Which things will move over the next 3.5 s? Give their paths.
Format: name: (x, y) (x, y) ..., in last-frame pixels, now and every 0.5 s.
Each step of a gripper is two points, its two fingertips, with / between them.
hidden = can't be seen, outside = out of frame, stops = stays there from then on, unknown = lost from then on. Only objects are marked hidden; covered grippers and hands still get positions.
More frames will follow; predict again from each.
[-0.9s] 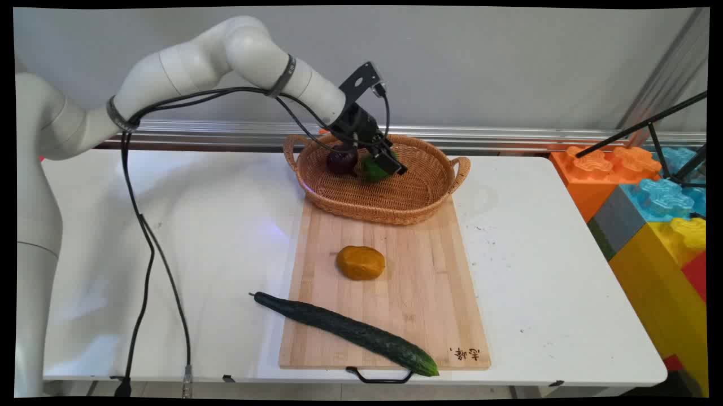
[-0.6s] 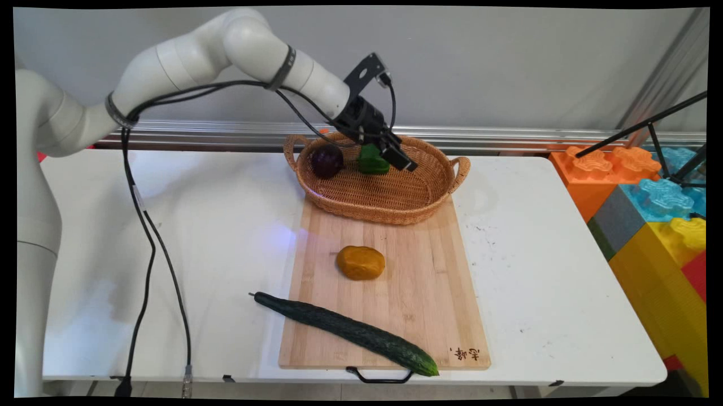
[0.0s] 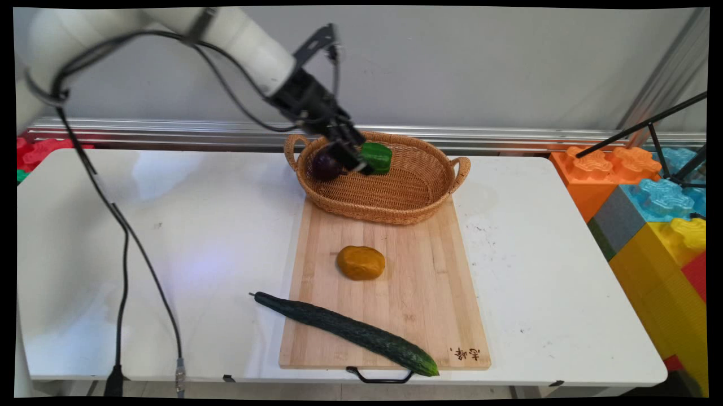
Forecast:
yellow potato: (360, 263) (360, 263) (360, 263) (360, 263) (360, 263) (367, 257) (395, 214) (407, 173)
black robot gripper: (369, 171)/(366, 142) (319, 210)/(327, 178) (321, 261)/(331, 221) (343, 272)/(349, 233) (365, 284)/(367, 245) (375, 275)/(371, 242) (404, 231)/(394, 201) (417, 189)/(404, 163)

